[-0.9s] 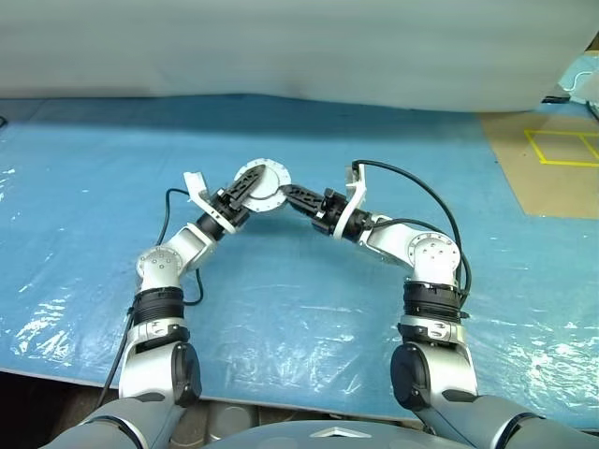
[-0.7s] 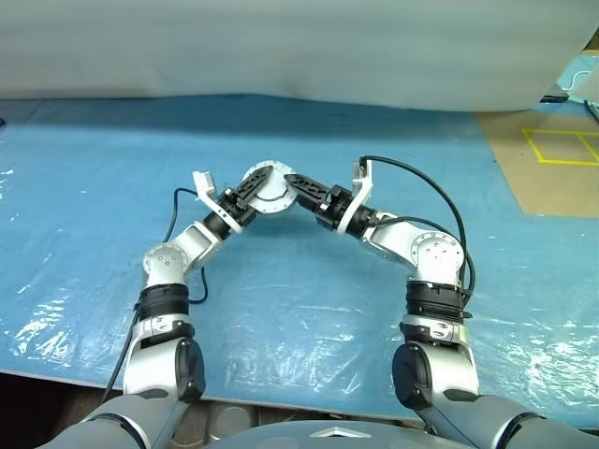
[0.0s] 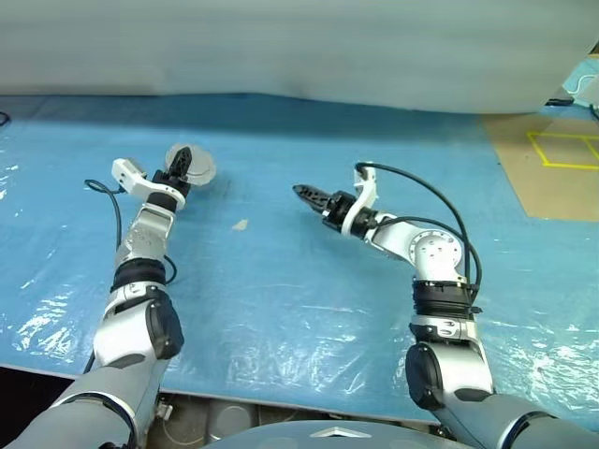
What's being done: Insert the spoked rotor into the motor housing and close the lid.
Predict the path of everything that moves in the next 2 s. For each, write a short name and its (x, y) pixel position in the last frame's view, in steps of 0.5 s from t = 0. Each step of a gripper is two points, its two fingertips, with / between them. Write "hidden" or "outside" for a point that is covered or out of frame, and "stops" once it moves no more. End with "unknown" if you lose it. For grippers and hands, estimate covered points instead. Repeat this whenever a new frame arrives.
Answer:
round silver motor housing: (191, 165) (196, 183) (187, 188) stops
left gripper: (187, 147)/(191, 164) (195, 164)/(195, 179) (138, 159)/(135, 192) (208, 172)/(221, 195) (257, 183)/(279, 203)
right gripper: (293, 187)/(300, 196) (291, 200)/(298, 208) (285, 206)/(291, 214) (320, 198)/(337, 195) (343, 197)/(370, 186)

